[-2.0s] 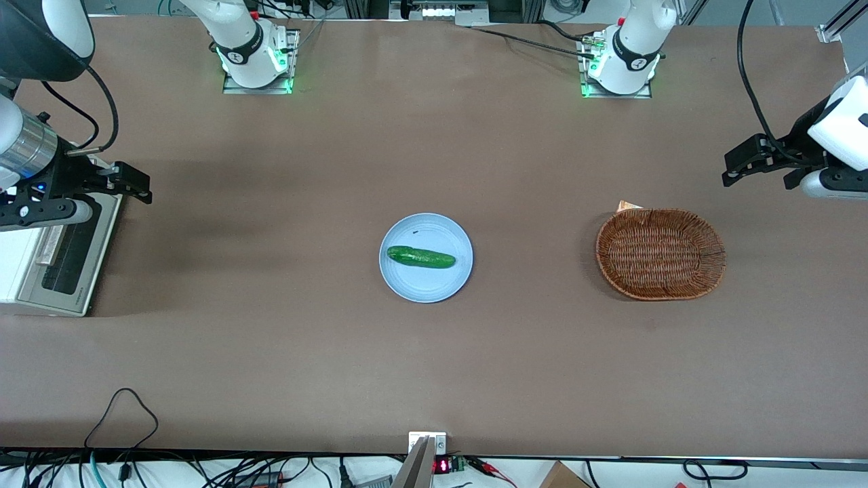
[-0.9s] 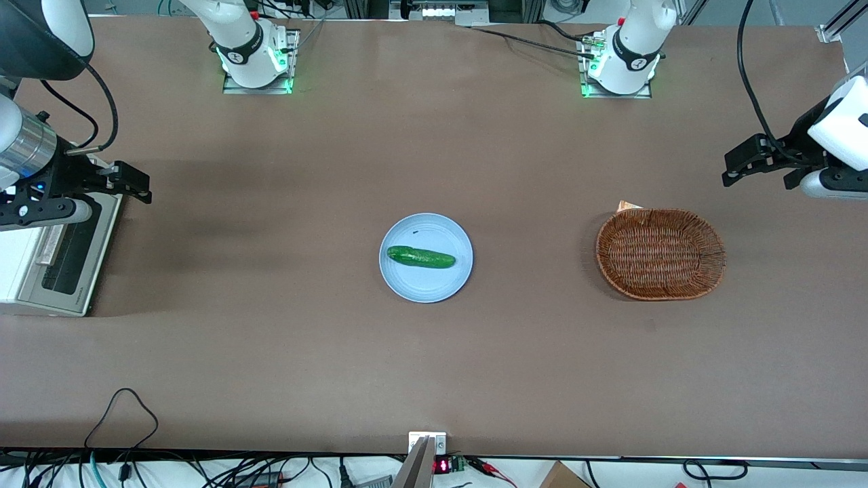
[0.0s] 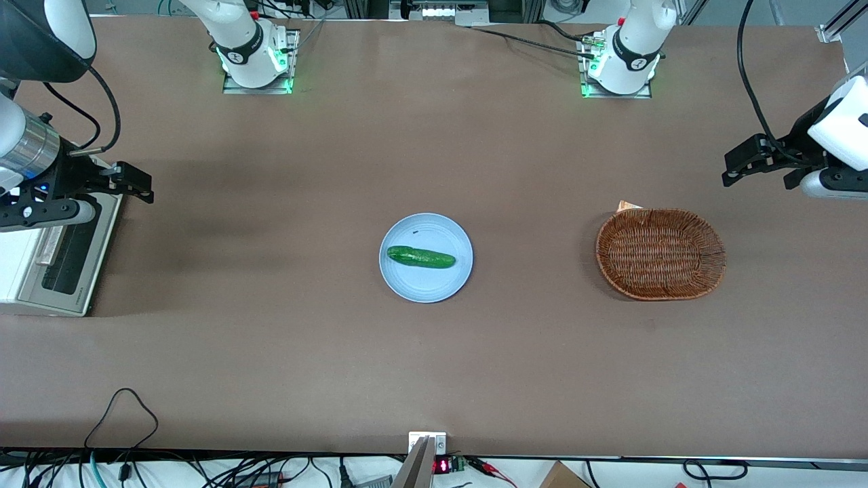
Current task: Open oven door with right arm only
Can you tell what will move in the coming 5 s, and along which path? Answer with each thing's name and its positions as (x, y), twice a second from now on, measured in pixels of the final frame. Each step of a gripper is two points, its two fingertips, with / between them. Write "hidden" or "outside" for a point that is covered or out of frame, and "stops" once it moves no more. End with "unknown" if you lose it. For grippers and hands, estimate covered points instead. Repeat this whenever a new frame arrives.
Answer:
left gripper: (152, 201)/(151, 179) (152, 201)/(151, 179) (151, 201)/(150, 179) (146, 202)/(145, 175) (134, 209)/(134, 180) (118, 225)/(120, 210) (85, 235)/(83, 226) (79, 239)/(70, 233) (80, 240)/(71, 235) (84, 242)/(78, 238) (95, 244)/(89, 240)

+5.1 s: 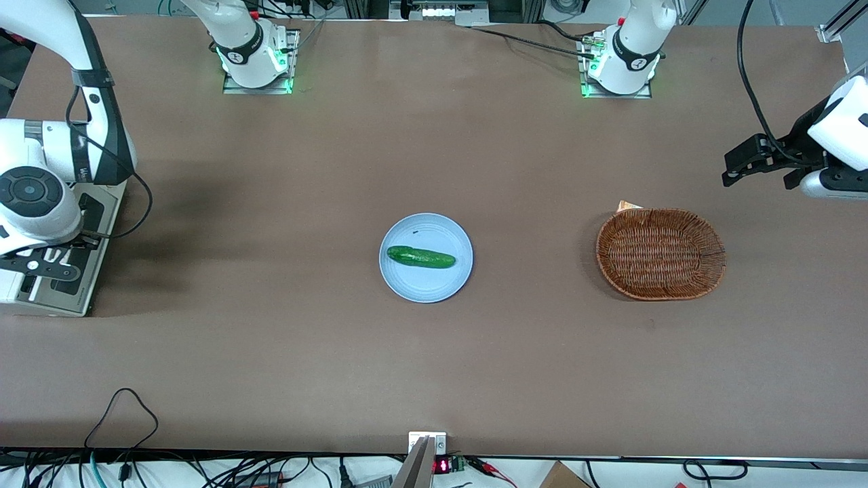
oven door with glass window: (81, 251) (88, 251) (97, 251) (105, 251) (112, 253) (118, 254) (125, 255) (129, 257) stops
left gripper: (96, 244)/(91, 240) (115, 247)/(113, 241) (136, 252)/(136, 245) (151, 255)/(151, 248) (161, 258)/(162, 251) (172, 260)/(173, 254) (182, 263)/(183, 257) (188, 265)/(189, 259) (190, 266)/(191, 259) (195, 266)/(196, 259) (203, 270)/(205, 260)

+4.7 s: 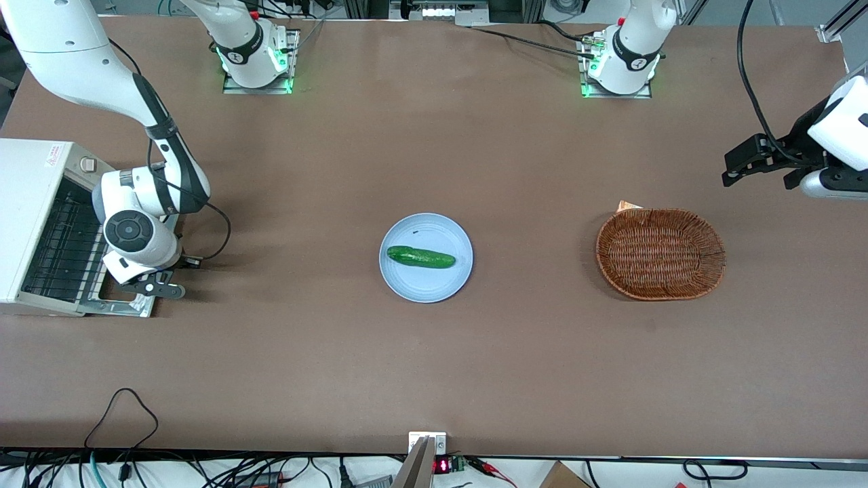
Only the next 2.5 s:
left gripper: (198, 267)/(199, 259) (207, 272)/(210, 262) (185, 246)/(192, 230) (159, 191)/(156, 172) (162, 187)/(160, 168) (167, 186)/(165, 167)

